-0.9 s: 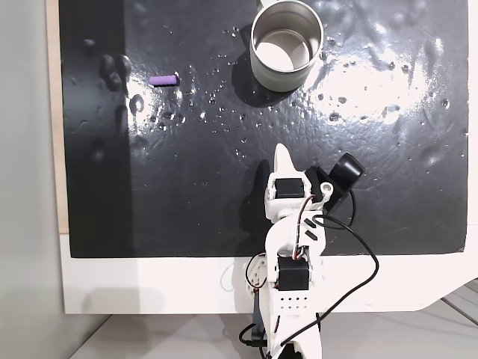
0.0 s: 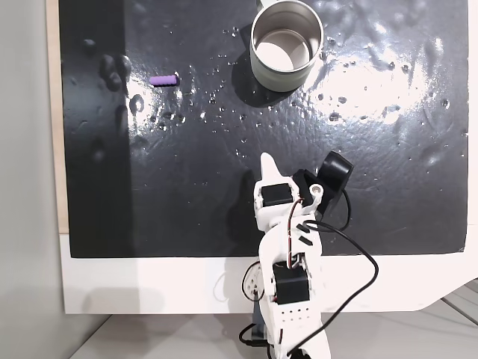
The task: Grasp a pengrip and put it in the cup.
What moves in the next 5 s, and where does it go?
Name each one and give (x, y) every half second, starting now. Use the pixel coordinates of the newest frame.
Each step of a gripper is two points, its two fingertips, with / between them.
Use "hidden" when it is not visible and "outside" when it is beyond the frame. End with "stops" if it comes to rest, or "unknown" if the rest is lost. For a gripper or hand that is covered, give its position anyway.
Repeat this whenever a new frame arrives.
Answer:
purple pengrip: (163, 80) (163, 80) (163, 80) hidden hidden hidden hidden hidden hidden hidden (285, 36)
gripper: (270, 156)/(270, 156) (253, 129)/(253, 128) (200, 97)/(198, 57) (164, 83)/(161, 46) (159, 87)/(156, 57) (163, 89)/(162, 63) (166, 86)/(167, 66) (166, 85)/(166, 84) (156, 57)/(156, 56) (195, 44)/(195, 43) (299, 42)/(300, 40)

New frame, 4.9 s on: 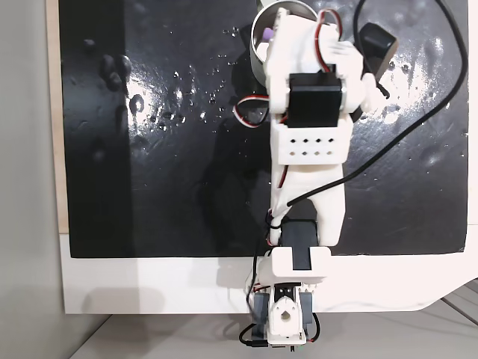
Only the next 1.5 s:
purple pengrip: (280, 38) (305, 28) (291, 42) (276, 55)
gripper: (283, 42)/(283, 40) (307, 33)/(307, 31) (298, 35)/outside (299, 35)/outside

